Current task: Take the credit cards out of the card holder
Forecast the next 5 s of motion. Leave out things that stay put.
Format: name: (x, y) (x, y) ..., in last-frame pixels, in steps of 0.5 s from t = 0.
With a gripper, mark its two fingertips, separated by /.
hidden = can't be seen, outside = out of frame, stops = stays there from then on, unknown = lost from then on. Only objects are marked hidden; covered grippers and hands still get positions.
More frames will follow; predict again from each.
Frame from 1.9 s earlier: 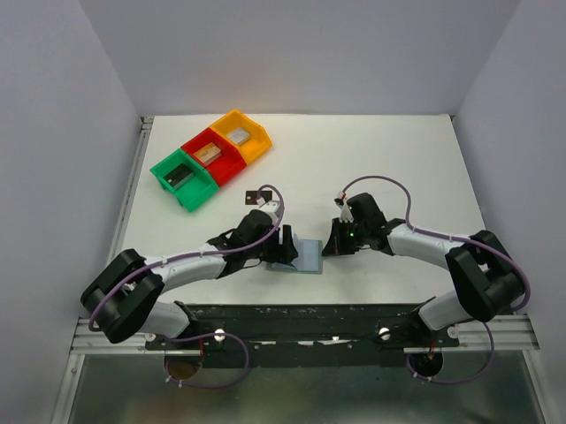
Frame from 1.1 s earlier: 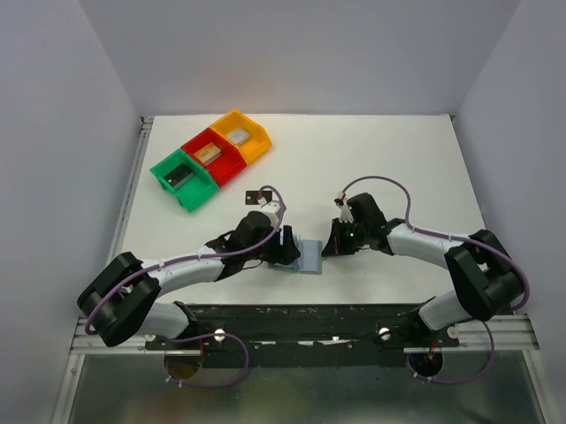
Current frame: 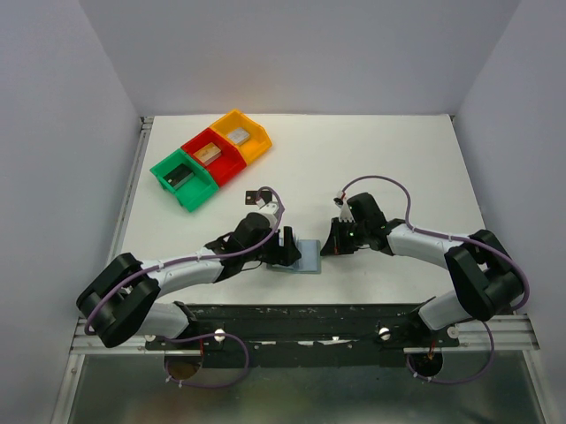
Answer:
pale green card holder: (295, 255) (295, 255) (295, 255) (295, 255) (295, 256) (300, 256) (309, 257) stops
black credit card: hidden hidden hidden hidden (287, 253) (289, 255) (298, 256) stops
robot's left gripper: (283, 250)/(301, 255) (282, 251)/(300, 255) (281, 250)/(299, 255) (281, 250)/(297, 253) (272, 254)/(285, 255) (259, 255)/(273, 255) (278, 235)/(291, 237) (290, 241)/(300, 243) (285, 252)/(292, 253) stops
robot's right gripper: (322, 253)/(322, 253) (323, 253)/(323, 253) (323, 253)/(323, 253) (323, 253)/(323, 253) (323, 253)/(323, 253) (324, 243)/(332, 243) (316, 237)/(320, 237) (306, 245)/(310, 245) (303, 249)/(308, 249) (303, 252)/(307, 253) (302, 254)/(305, 255)

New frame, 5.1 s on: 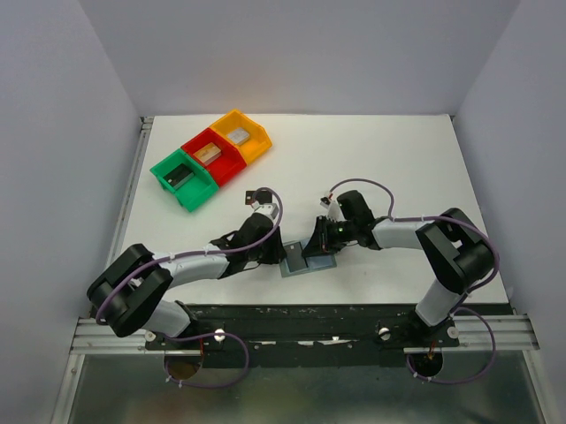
robot's right gripper: (302, 254)/(304, 254) (301, 254)/(302, 254) (297, 254)/(300, 255) (293, 252)/(296, 253) (291, 252)/(294, 254) (291, 252)/(294, 254) (289, 254)/(292, 256) (291, 257)/(295, 258) (293, 255)/(297, 256) stops

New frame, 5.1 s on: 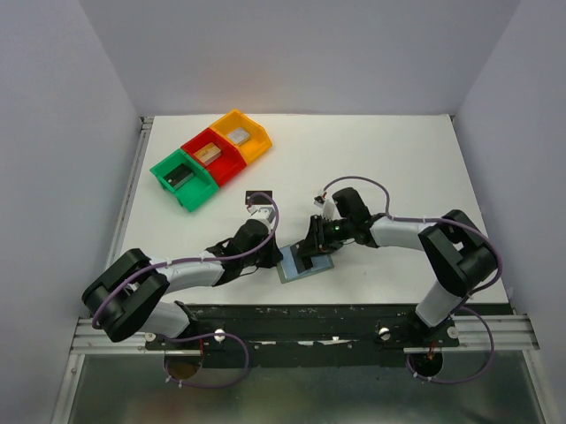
black credit card: (302, 258) (304, 256) (306, 253) (308, 251) (311, 241) (309, 242) (300, 270) (299, 267) (288, 251) (277, 235) (276, 231)
robot's left gripper: (283, 255)/(283, 255) (282, 256)/(282, 256) (282, 256)/(282, 256) (280, 256)/(280, 256) (281, 249)/(281, 249) (264, 217)/(281, 224) (283, 246)/(287, 261) (290, 260)/(290, 260) (279, 249)/(279, 249) (264, 233)/(264, 233) (263, 231)/(263, 231)
robot's right gripper: (297, 255)/(301, 256) (299, 255)/(302, 255) (301, 254)/(303, 254) (305, 254)/(305, 254) (312, 238)/(312, 238) (307, 244)/(307, 244) (300, 270)/(300, 270) (299, 270)/(299, 270) (308, 235)/(315, 225) (298, 233)/(302, 228) (293, 229)/(293, 228)

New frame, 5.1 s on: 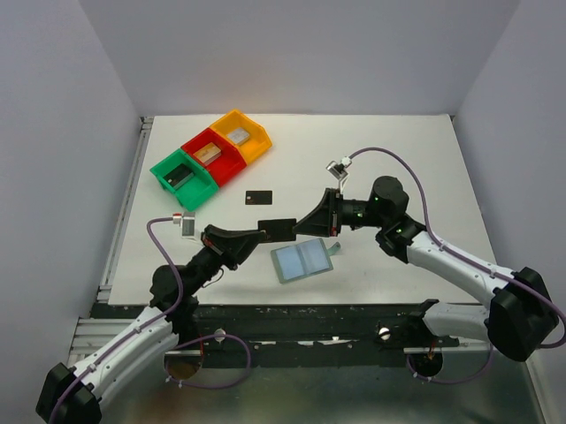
black credit card: (277, 231) (279, 232) (279, 235) (267, 227) (259, 217) (262, 212) (265, 214) stops
robot's left gripper: (264, 231)/(264, 231) (264, 226)/(267, 230) (268, 231)/(268, 231) (263, 226)/(263, 226) (254, 214)/(254, 214) (256, 205)/(256, 205) (259, 205)/(259, 205) (256, 204)/(256, 204) (251, 209)/(256, 207) (241, 207)/(247, 205) (258, 210)/(266, 209)
robot's right gripper: (293, 230)/(293, 229) (293, 231)/(293, 231) (295, 233)/(295, 233) (297, 230)/(305, 224) (311, 236)/(325, 231) (311, 245)/(325, 241) (311, 245)/(325, 241) (311, 246)/(325, 242) (311, 246)/(324, 242) (312, 246)/(326, 242) (326, 242)/(350, 241)

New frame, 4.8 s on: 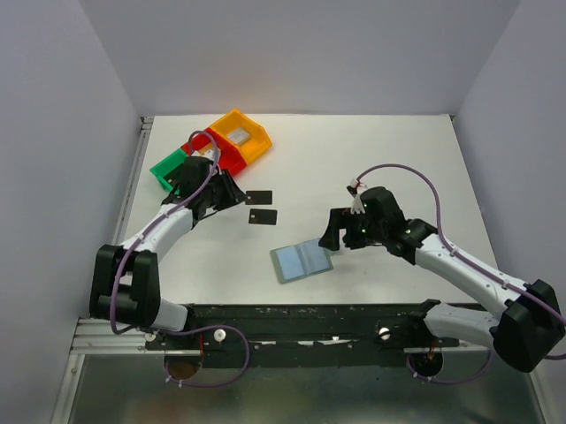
robot's left gripper: (240, 199)/(247, 197) (266, 231)/(282, 231) (279, 232)/(296, 234) (279, 230)/(295, 231) (295, 228)/(303, 230) (303, 240)/(310, 242) (306, 247)/(314, 250) (305, 249)/(312, 251) (298, 247)/(305, 250) (285, 235)/(297, 237) (304, 238)/(315, 243)
robot's right gripper: (321, 242)/(343, 240) (329, 248)/(349, 247) (334, 249)/(343, 249) (333, 249)/(333, 249) (325, 253)/(325, 253) (322, 250)/(322, 250) (321, 250)/(321, 250) stops

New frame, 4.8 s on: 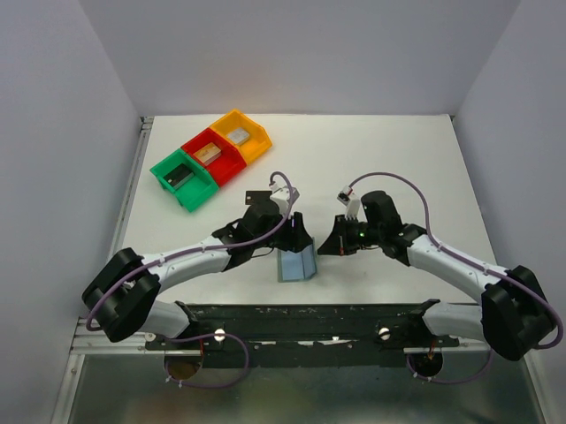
pale green card holder: (298, 262) (299, 262) (300, 262) (302, 262) (303, 262) (306, 261) (309, 262) stops
robot's left gripper: (300, 236)/(312, 240) (303, 240)/(313, 244) (295, 243)/(307, 247) (289, 245)/(300, 248) (296, 245)/(305, 247) (308, 242)/(317, 246) (309, 241)/(319, 244) (312, 240)/(321, 243) (292, 239)/(300, 241) (290, 251)/(292, 252) (296, 251)/(297, 251)
robot's right gripper: (319, 251)/(319, 251) (318, 248)/(318, 248) (319, 249)/(319, 249) (323, 253)/(323, 253) (326, 253)/(326, 253) (333, 243)/(344, 242) (324, 248)/(326, 248) (321, 247)/(323, 246) (314, 259)/(316, 259) stops

